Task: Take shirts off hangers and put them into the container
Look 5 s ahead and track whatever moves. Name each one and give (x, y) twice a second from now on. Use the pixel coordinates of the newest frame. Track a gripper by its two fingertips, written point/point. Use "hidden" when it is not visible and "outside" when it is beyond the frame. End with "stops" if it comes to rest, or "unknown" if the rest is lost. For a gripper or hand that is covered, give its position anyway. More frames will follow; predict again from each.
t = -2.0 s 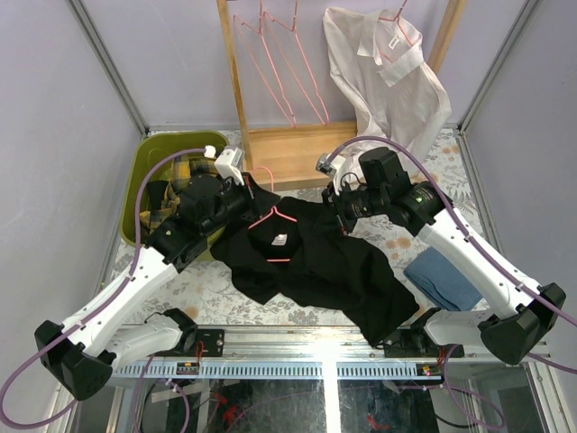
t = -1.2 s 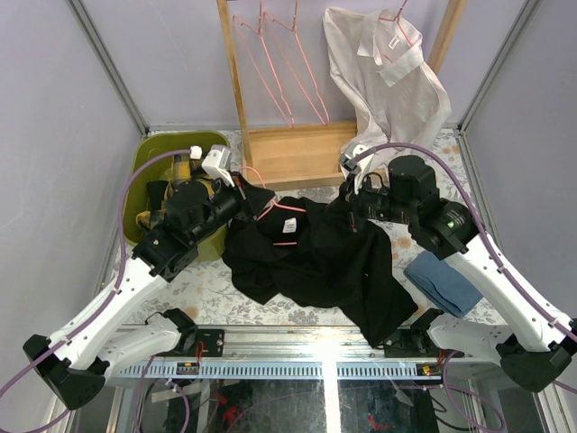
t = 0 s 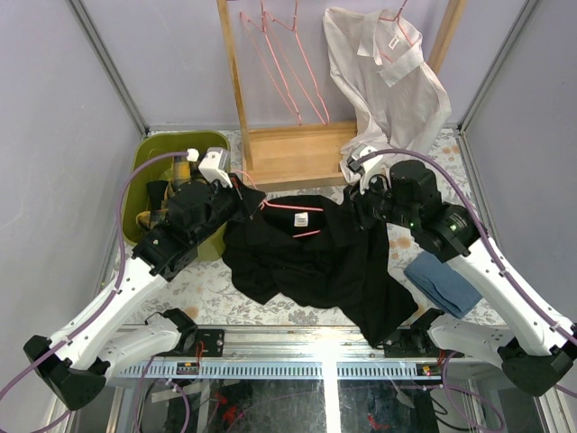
pink wire hanger: (287, 216) (289, 215) (290, 215) (291, 216) (291, 218) (290, 222) (290, 215) (296, 208) (303, 200) (320, 193) (399, 130)
robot's left gripper: (263, 192)/(263, 192) (261, 194)/(262, 194) (260, 194)/(261, 194) (259, 193)/(259, 193) (264, 197)/(264, 197) (267, 199)/(267, 199) (262, 199)/(271, 201) (248, 217)/(270, 220) (249, 225)/(273, 224) (250, 230)/(274, 227) (240, 223)/(267, 220)
robot's right gripper: (335, 210)/(343, 202) (348, 200)/(349, 199) (365, 197)/(366, 196) (366, 204)/(374, 198) (351, 208)/(372, 190) (332, 239)/(346, 219) (338, 233)/(338, 233) (344, 228)/(344, 228) (354, 226)/(354, 226) (378, 228)/(378, 228) (442, 209)/(442, 209)

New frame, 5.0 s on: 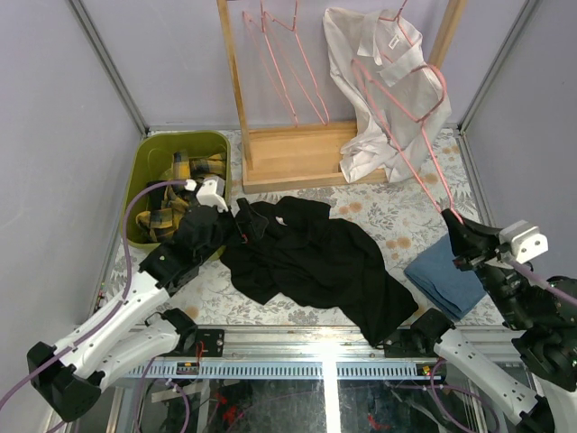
pink wire hanger: (406, 124) (393, 124) (365, 132) (360, 131) (352, 88) (344, 45) (342, 50) (341, 56) stops
robot's left gripper: (238, 222)/(266, 219) (206, 216)/(237, 207) (175, 216)/(208, 205) (181, 217)/(215, 210) (181, 219)/(216, 212) (182, 219)/(217, 212) (183, 220)/(219, 213) (184, 220)/(219, 213) (210, 217)/(243, 216) (269, 227)/(299, 228) (269, 244)/(298, 244)
robot's right gripper: (444, 207)/(444, 207) (417, 186)/(417, 186) (390, 185)/(390, 185) (383, 178)/(383, 178) (364, 135)/(364, 135) (359, 82)/(359, 82) (344, 111)/(356, 109) (362, 138)/(386, 135) (357, 204)/(380, 206) (347, 226)/(367, 230) (347, 227)/(368, 231)

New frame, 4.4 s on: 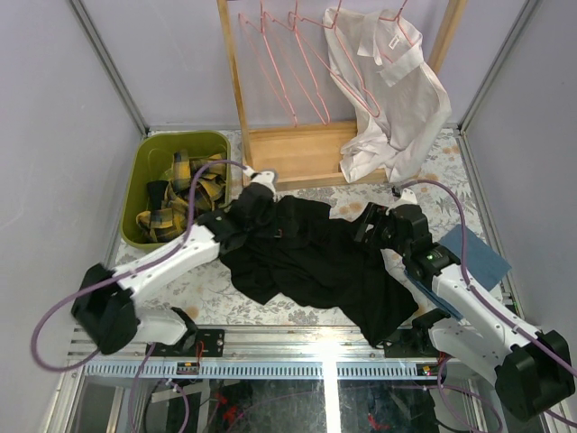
black shirt: (314, 262) (318, 264) (322, 267) (327, 272) (333, 279) (335, 282) (323, 278) (312, 266) (318, 282) stops
robot's left gripper: (266, 224)/(296, 225) (268, 241)/(299, 241) (289, 249)/(289, 249) (312, 249)/(313, 250) (324, 263)/(349, 281) (326, 267)/(348, 279) (299, 250)/(300, 250) (304, 238)/(305, 238) (326, 256)/(346, 269) (325, 268)/(353, 282) (327, 270)/(343, 278)
robot's right gripper: (347, 226)/(368, 231) (347, 227)/(368, 231) (347, 228)/(368, 233) (349, 236)/(370, 242) (374, 217)/(393, 230) (371, 224)/(391, 237) (369, 226)/(390, 238) (370, 225)/(392, 238) (382, 220)/(403, 234) (378, 223)/(399, 236) (376, 223)/(398, 236)

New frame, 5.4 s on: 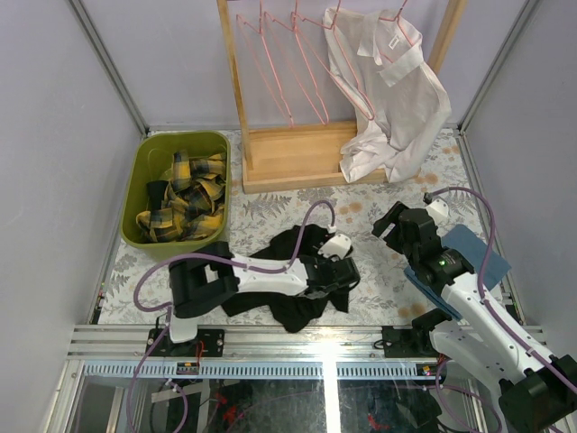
black shirt: (292, 280) (269, 246) (229, 220) (196, 201) (196, 205) (199, 207) (199, 207) (200, 207) (198, 205) (196, 202) (194, 199)
robot's left gripper: (311, 266)/(312, 267) (285, 229)/(287, 230) (240, 196)/(242, 196) (159, 161)/(162, 161) (185, 194)/(187, 194) (179, 171)/(181, 170) (183, 194)/(196, 188) (175, 175)/(204, 160) (225, 222)/(258, 216) (238, 246)/(271, 236) (232, 269)/(261, 251)
robot's right gripper: (376, 223)/(398, 236) (376, 223)/(398, 236) (376, 223)/(398, 236) (374, 224)/(395, 237) (372, 224)/(393, 237) (371, 225)/(393, 238) (369, 227)/(391, 239) (365, 227)/(387, 239) (362, 229)/(384, 240) stops

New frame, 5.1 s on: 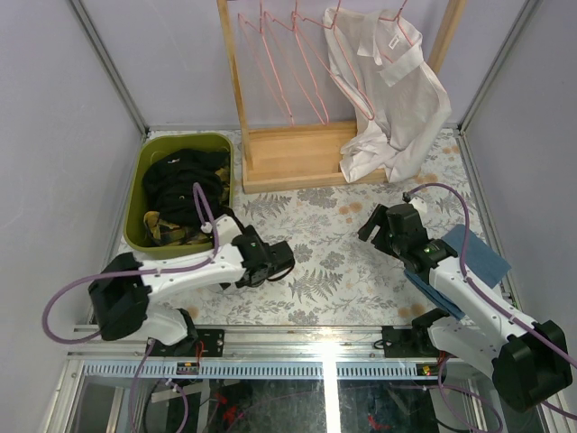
black shirt: (193, 198) (193, 198) (193, 198) (196, 195) (184, 190) (186, 188) (186, 189) (188, 192) (188, 192) (182, 191) (182, 191)
robot's left gripper: (225, 270)/(252, 251) (223, 257)/(242, 245) (233, 252)/(233, 252) (251, 221)/(251, 221) (199, 185)/(199, 184) (202, 224)/(204, 223) (198, 226)/(214, 218) (186, 215)/(214, 202) (197, 210)/(217, 202) (170, 217)/(170, 216) (189, 226)/(197, 224)

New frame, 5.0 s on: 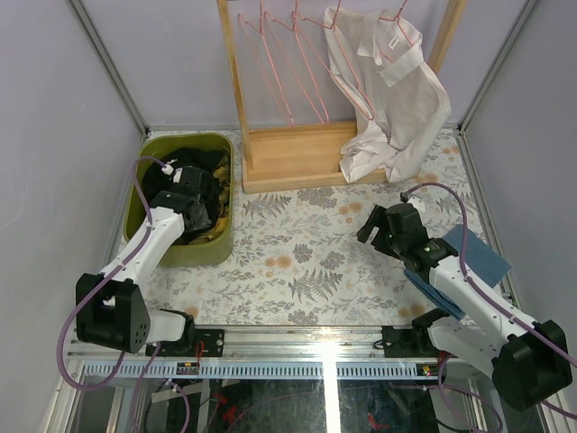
robot's left gripper: (191, 227)/(199, 225) (171, 205)/(197, 195) (192, 205)/(212, 198) (198, 222)/(216, 215) (183, 213)/(212, 200) (174, 211)/(205, 196) (197, 217)/(207, 213) (182, 222)/(211, 208) (169, 223)/(200, 207) stops
robot's right gripper: (359, 233)/(382, 244) (357, 234)/(381, 245) (357, 234)/(381, 244) (360, 228)/(384, 238) (367, 215)/(392, 220) (373, 212)/(401, 215) (374, 212)/(403, 215) (389, 186)/(423, 185) (410, 160)/(446, 164) (423, 138)/(452, 154) (434, 111)/(471, 121)

